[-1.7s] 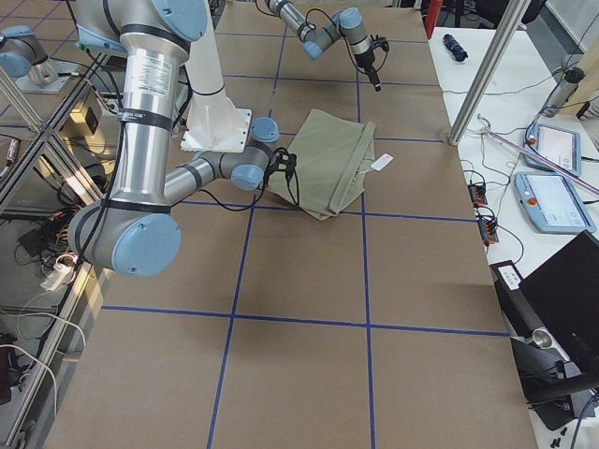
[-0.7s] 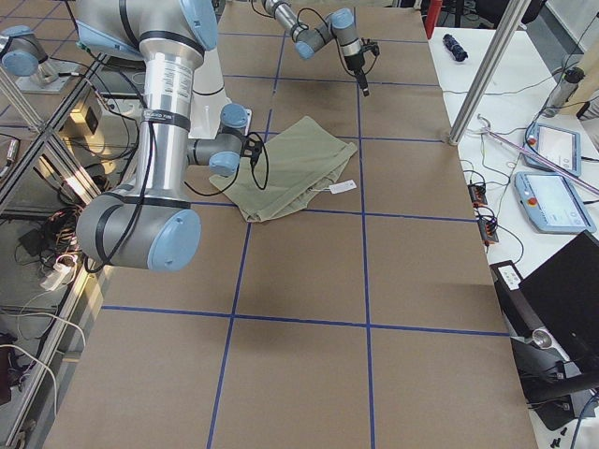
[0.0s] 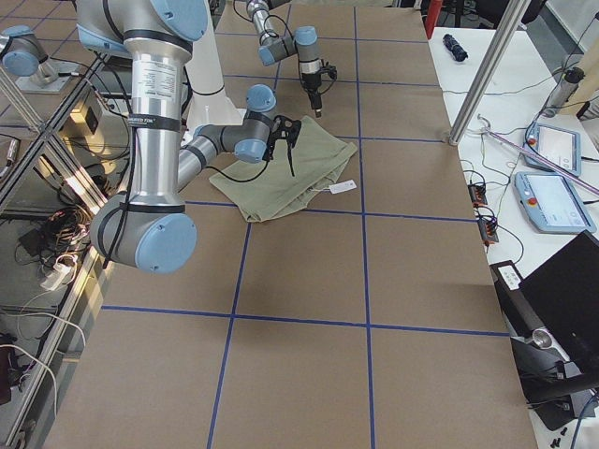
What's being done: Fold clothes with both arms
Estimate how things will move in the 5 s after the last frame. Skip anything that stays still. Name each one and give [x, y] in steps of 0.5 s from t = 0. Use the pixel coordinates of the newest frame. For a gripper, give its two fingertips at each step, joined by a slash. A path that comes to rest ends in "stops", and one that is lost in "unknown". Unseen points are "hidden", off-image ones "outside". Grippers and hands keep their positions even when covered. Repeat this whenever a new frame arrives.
olive green shirt: [285, 169] [285, 169] [285, 169] [285, 169] [292, 165] [307, 155] [328, 142] [338, 140] [346, 138] stops
robot's left gripper: [315, 109]/[319, 117] [305, 115]/[309, 123] [307, 117]/[311, 124] [309, 120]/[310, 123] [312, 120]/[313, 120] [339, 106]/[339, 106] [366, 101]/[367, 101] [395, 104]/[396, 104] [406, 110]/[406, 110] [409, 101]/[411, 108] [393, 87]/[395, 96]
robot's right gripper: [278, 136]/[271, 158] [284, 137]/[276, 159] [284, 138]/[277, 159] [285, 138]/[277, 160] [286, 139]/[278, 160] [286, 138]/[278, 160] [287, 137]/[279, 159] [287, 136]/[279, 158] [288, 135]/[280, 157] [291, 138]/[284, 159] [300, 137]/[295, 157]

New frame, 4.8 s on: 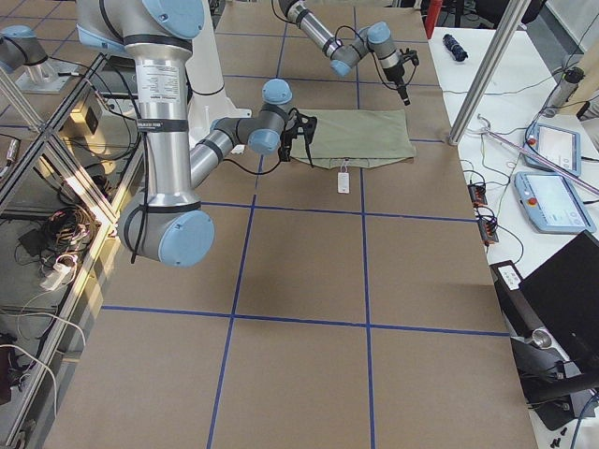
robot's left gripper: [405, 95]/[407, 104] [378, 76]/[378, 84] [356, 67]/[355, 75] [354, 69]/[352, 76] [352, 70]/[351, 78] [352, 71]/[350, 79] stops
robot's right gripper: [295, 139]/[288, 160] [305, 136]/[302, 154] [303, 138]/[303, 153] [299, 144]/[300, 157] [295, 150]/[296, 162] [295, 154]/[297, 166] [295, 165]/[297, 178] [301, 154]/[304, 167] [307, 145]/[310, 158] [310, 149]/[314, 161] [311, 150]/[316, 163]

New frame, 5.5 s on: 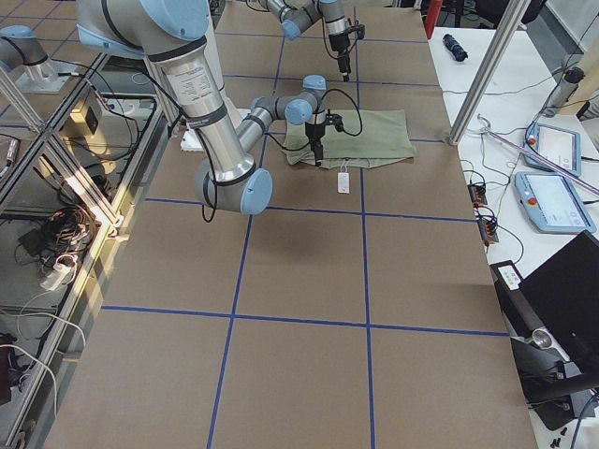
robot's right gripper: [313, 153]/[318, 165] [314, 156]/[318, 168] [313, 156]/[318, 168] [313, 156]/[317, 168] [312, 155]/[316, 168] [313, 159]/[318, 171] [319, 169]/[324, 182] [326, 160]/[331, 173] [342, 151]/[348, 164] [353, 152]/[360, 164] [356, 153]/[363, 165]

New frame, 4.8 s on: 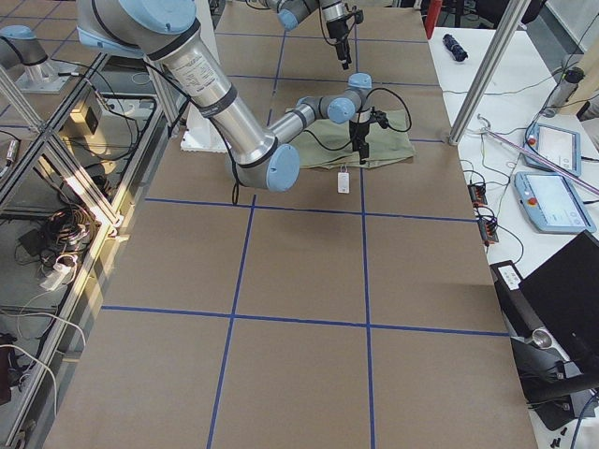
robot's left gripper: [349, 64]/[346, 70] [350, 64]/[347, 69] [349, 63]/[347, 69] [349, 63]/[346, 69] [349, 64]/[346, 69] [349, 64]/[346, 69] [333, 73]/[333, 77] [306, 91]/[311, 93] [292, 104]/[299, 109] [290, 107]/[297, 112] [290, 109]/[297, 114]
robot's right gripper: [355, 152]/[362, 164] [356, 155]/[363, 166] [358, 156]/[365, 167] [361, 160]/[369, 172] [368, 169]/[378, 181] [372, 154]/[382, 166] [354, 138]/[361, 153] [328, 125]/[332, 142] [323, 124]/[326, 141] stops

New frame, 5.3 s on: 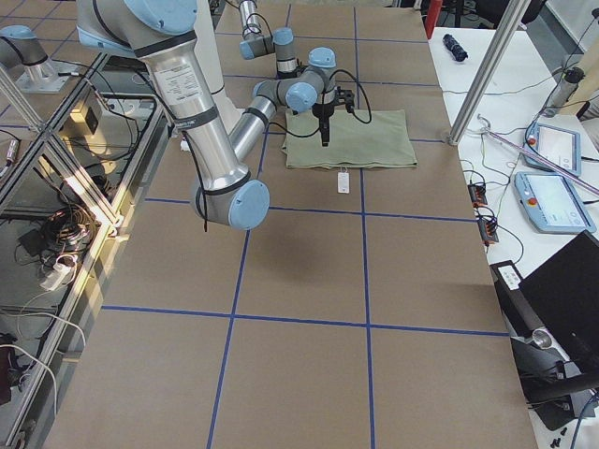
robot's left gripper: [291, 111]/[296, 115] [291, 113]/[294, 116] [291, 115]/[291, 115] [288, 113]/[289, 113] [287, 112]/[287, 113] stops
robot's right gripper: [323, 129]/[325, 146] [323, 130]/[325, 146] [322, 131]/[324, 148] [308, 128]/[305, 145] [290, 138]/[283, 153] [285, 150]/[277, 165] [287, 148]/[278, 163] [288, 151]/[278, 165] [286, 155]/[281, 162] [286, 156]/[285, 156] [284, 146]/[284, 147]

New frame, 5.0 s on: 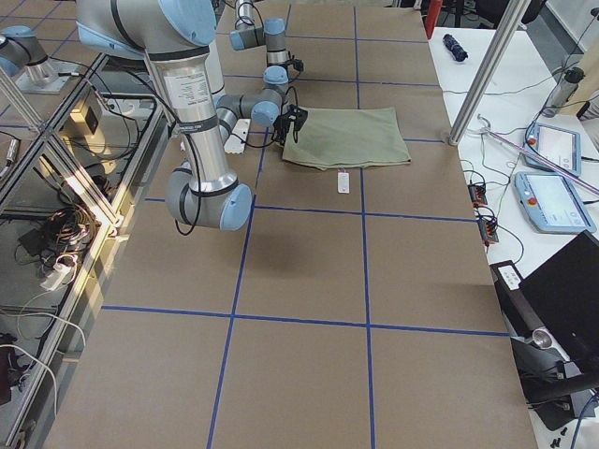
olive green shirt: [343, 138] [335, 135] [326, 133] [331, 133] [336, 134] [341, 135] stops
robot's left gripper: [282, 109]/[283, 110] [264, 99]/[265, 99] [265, 90]/[265, 91] [291, 87]/[291, 88] [322, 89]/[322, 89] [338, 96]/[339, 97] [358, 99]/[361, 101] [366, 90]/[374, 95] [367, 75]/[373, 82] [372, 49]/[373, 56] [374, 15]/[369, 25]
robot's right gripper: [283, 145]/[283, 145] [267, 127]/[267, 127] [268, 121]/[267, 121] [298, 120]/[298, 121] [333, 125]/[332, 125] [355, 128]/[354, 128] [362, 130]/[362, 131] [370, 123]/[361, 136] [362, 116]/[352, 132] [360, 124]/[358, 140] [369, 159]/[373, 177]

